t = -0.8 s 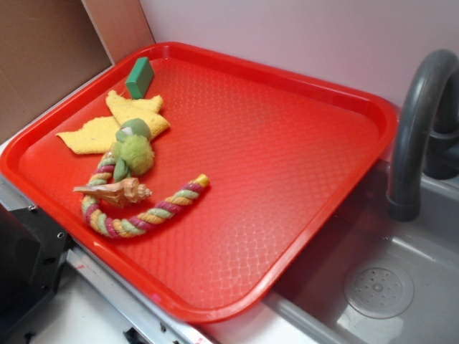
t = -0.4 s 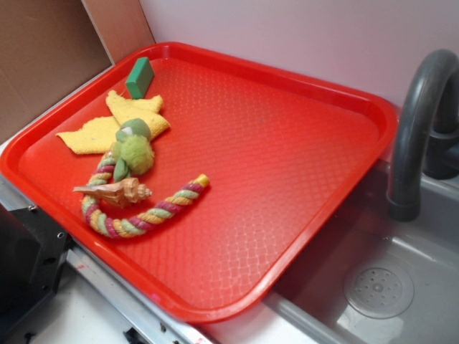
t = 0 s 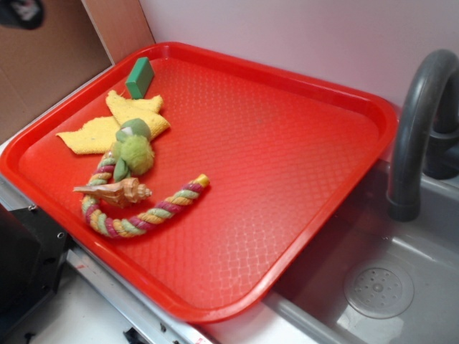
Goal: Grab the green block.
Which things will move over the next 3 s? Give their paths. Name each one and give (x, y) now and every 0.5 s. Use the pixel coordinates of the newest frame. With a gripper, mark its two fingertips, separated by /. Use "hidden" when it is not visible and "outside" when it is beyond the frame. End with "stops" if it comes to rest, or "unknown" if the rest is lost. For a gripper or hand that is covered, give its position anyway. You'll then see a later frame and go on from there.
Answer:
green block: (140, 78) (140, 78) (140, 78) (140, 78) (140, 78) (140, 78) (123, 71)
robot's right gripper: outside/(26, 20) (35, 16)/(86, 15) (70, 36)/(118, 36) (95, 57)/(140, 56) (110, 73)/(151, 73) (116, 82)/(156, 82) (120, 81)/(143, 81)

